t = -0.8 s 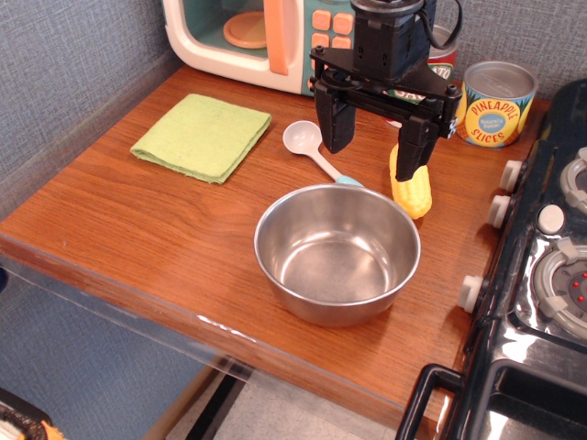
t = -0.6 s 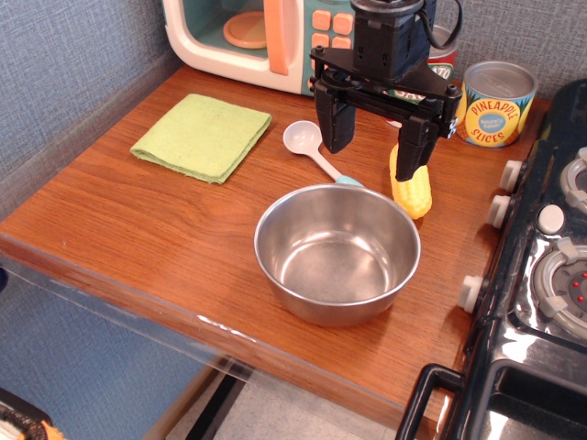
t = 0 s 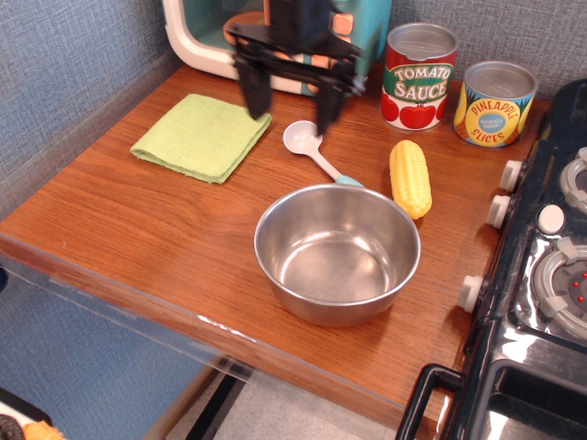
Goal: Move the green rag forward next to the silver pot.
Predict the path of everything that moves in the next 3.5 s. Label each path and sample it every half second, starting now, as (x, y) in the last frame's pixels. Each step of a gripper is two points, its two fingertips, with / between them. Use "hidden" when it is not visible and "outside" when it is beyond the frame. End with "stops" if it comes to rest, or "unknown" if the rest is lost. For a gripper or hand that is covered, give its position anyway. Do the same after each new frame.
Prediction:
green rag: (203, 137) (203, 137) (203, 137) (203, 137) (200, 149) (181, 214) (174, 232) (168, 247)
black robot gripper: (257, 117)/(322, 135) (188, 105)/(240, 124) (197, 120)/(243, 137) (204, 131)/(245, 148) (200, 142)/(243, 159) (182, 198)/(230, 218) (177, 192)/(228, 215) (173, 188)/(227, 213)

